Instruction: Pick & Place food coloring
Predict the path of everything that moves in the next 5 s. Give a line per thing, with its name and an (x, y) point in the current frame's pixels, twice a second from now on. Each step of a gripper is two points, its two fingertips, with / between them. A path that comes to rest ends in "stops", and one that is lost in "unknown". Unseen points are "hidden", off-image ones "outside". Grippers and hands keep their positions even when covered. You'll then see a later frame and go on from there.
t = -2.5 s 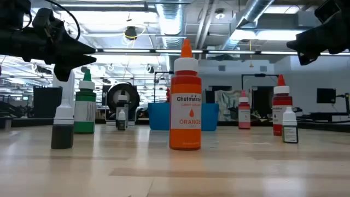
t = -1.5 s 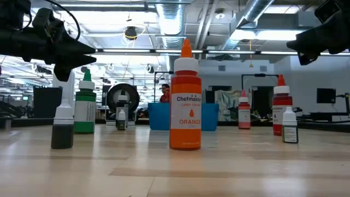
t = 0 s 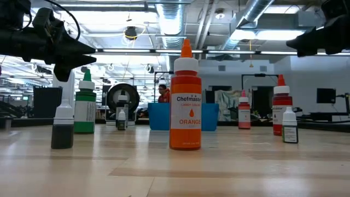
robot's right gripper: (293, 43)/(286, 45) (294, 44)/(286, 44) (294, 43)/(287, 44) (289, 8)/(283, 17) (283, 4)/(279, 13) (282, 3)/(278, 12) (277, 5)/(274, 12) (259, 22)/(260, 25) (250, 46)/(252, 48) (246, 74)/(248, 73) (245, 91)/(246, 88)

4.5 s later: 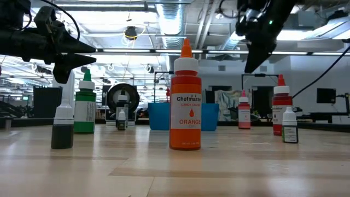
pink food coloring bottle: (244, 111) (244, 111) (244, 111) (244, 111) (244, 111) (245, 110) (245, 101) (240, 73) (236, 57) (234, 56) (219, 48)
robot's right gripper: (246, 74)/(248, 73) (245, 91)/(246, 88) (242, 101)/(243, 98) (241, 101)/(242, 99) (241, 101)/(242, 99) (241, 101)/(242, 99) (244, 90)/(244, 90) (238, 60)/(238, 61) (235, 46)/(235, 47) (235, 46)/(234, 46) (220, 35)/(217, 35)

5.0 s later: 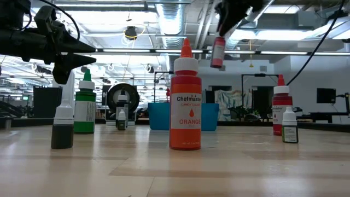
pink food coloring bottle: (219, 48) (196, 26) (195, 26) hidden hidden hidden hidden hidden hidden hidden hidden
robot's right gripper: (220, 35)/(217, 35) (202, 15)/(198, 14) (201, 14)/(198, 13) (199, 20)/(200, 22) (198, 22)/(200, 26) (198, 24)/(199, 25) (198, 24)/(199, 25) (198, 24)/(199, 25) (198, 28)/(200, 30) (191, 60)/(194, 64) (193, 87)/(199, 90)

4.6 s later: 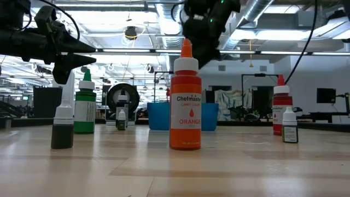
robot's right gripper: (191, 68)/(195, 71) (194, 90)/(200, 92) (191, 91)/(196, 93) (184, 88)/(190, 91) (182, 87)/(187, 89) (171, 63)/(175, 66) (172, 54)/(175, 56) (200, 60)/(200, 61) (215, 48)/(215, 49) (245, 43)/(243, 45) (267, 42)/(265, 44)

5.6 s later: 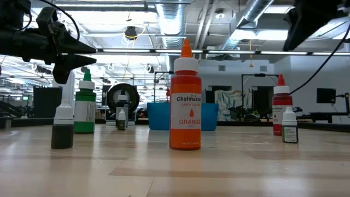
red food coloring bottle: (282, 107) (282, 107) (282, 107) (282, 107) (282, 107) (282, 107) (282, 107) (280, 107) (274, 101) (266, 86) (258, 71)
robot's right gripper: (288, 50)/(284, 51) (300, 60)/(296, 60) (297, 76)/(294, 75) (286, 77)/(283, 76) (280, 82)/(279, 82) (277, 91)/(277, 90) (275, 92)/(276, 92) (275, 91)/(275, 91) (270, 93)/(271, 93) (260, 85)/(262, 86) (253, 60)/(255, 62)

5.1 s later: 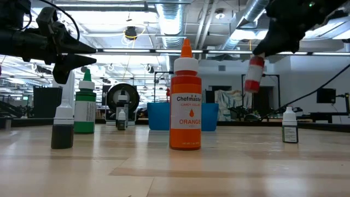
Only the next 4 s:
red food coloring bottle: (256, 68) (249, 42) (240, 29) (224, 42) (206, 54) (196, 63) (193, 69) (197, 76) (199, 85)
robot's right gripper: (254, 55)/(255, 57) (250, 21)/(249, 28) (247, 14)/(245, 22) (226, 34)/(226, 40) (207, 42)/(209, 46) (194, 50)/(196, 51) (192, 57)/(194, 58) (196, 64)/(198, 65) (198, 70)/(200, 71)

